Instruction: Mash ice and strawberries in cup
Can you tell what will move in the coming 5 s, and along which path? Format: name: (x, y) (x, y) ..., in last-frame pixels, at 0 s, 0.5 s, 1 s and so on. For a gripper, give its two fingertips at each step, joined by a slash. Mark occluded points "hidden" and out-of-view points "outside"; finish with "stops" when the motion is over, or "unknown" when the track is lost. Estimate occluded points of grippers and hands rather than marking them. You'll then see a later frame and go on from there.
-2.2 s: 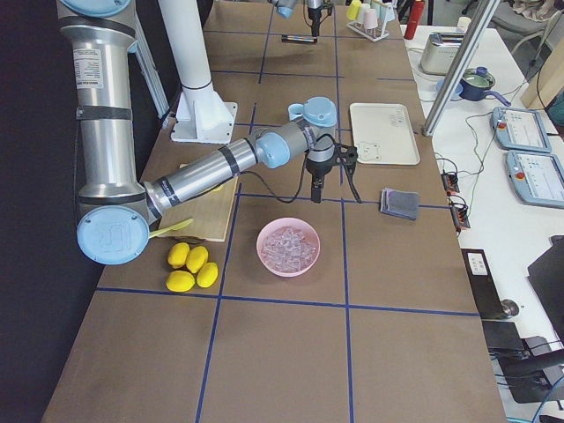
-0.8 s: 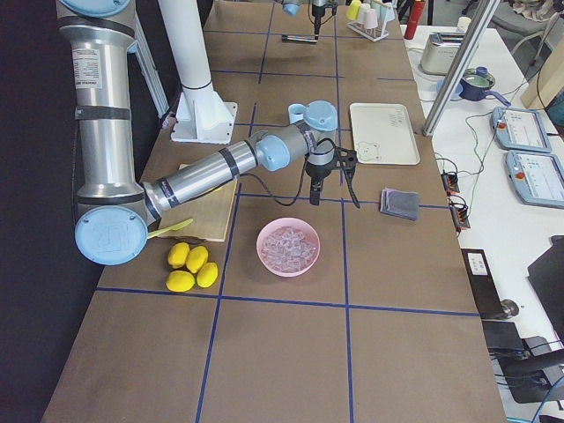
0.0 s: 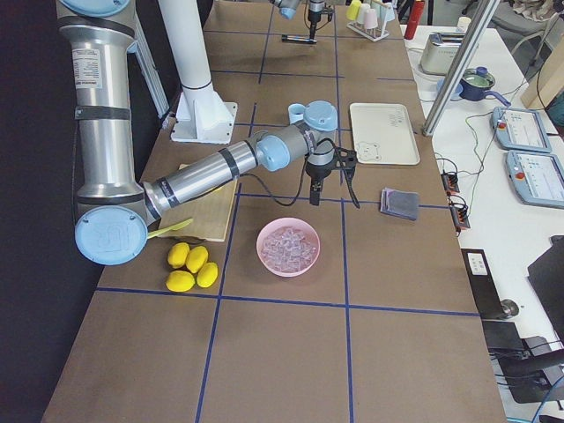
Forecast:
metal muddler with black tip: (299, 40) (300, 47) (302, 55) (304, 62) (301, 72) (303, 81) (304, 88) (302, 93) (300, 97) (300, 95) (300, 92)
robot's left gripper: (312, 37)/(311, 43) (313, 41)/(312, 43) (322, 44)/(320, 46) (320, 59)/(316, 60) (316, 66)/(311, 67) (313, 69)/(308, 71) (315, 75)/(310, 77) (310, 81)/(305, 83) (309, 87)/(304, 90) (309, 88)/(304, 91) (309, 80)/(304, 82)

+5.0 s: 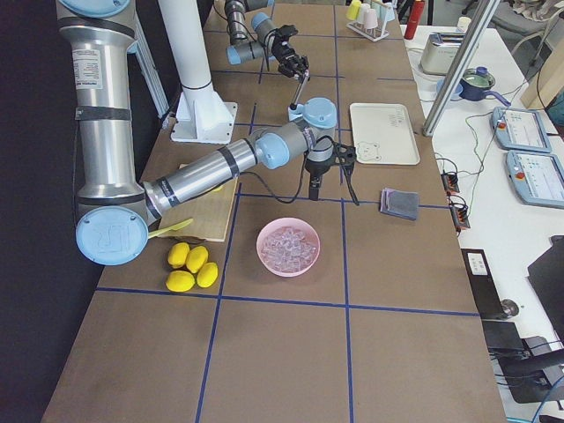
metal muddler with black tip: (300, 92) (309, 79) (314, 66) (310, 52) (307, 37) (305, 30) (305, 30) (306, 31) (307, 33) stops
robot's left gripper: (309, 79)/(304, 82) (316, 69)/(311, 72) (333, 60)/(329, 65) (336, 46)/(334, 50) (323, 33)/(322, 36) (318, 31)/(318, 35) (318, 31)/(317, 35) (319, 32)/(318, 35) stops

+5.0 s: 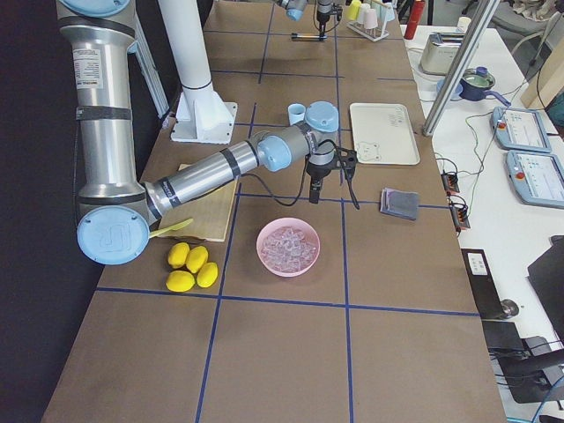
robot's left gripper: (321, 36)/(321, 39) (321, 36)/(321, 39) (321, 34)/(321, 41) (322, 33)/(321, 40) (325, 16)/(324, 21) outside/(322, 1) outside outside outside outside outside
robot's right gripper: (319, 179)/(315, 202) (319, 179)/(315, 202) (319, 179)/(315, 202) (319, 176)/(315, 199) (325, 193)/(324, 217) (315, 247)/(316, 275) (293, 270)/(293, 301) (297, 269)/(297, 300) (305, 261)/(305, 292) stops

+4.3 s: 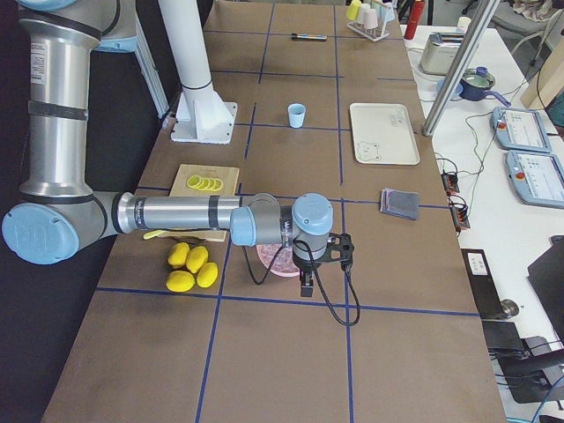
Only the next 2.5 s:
robot's left gripper: outside outside outside outside outside/(304, 6) outside/(297, 6)

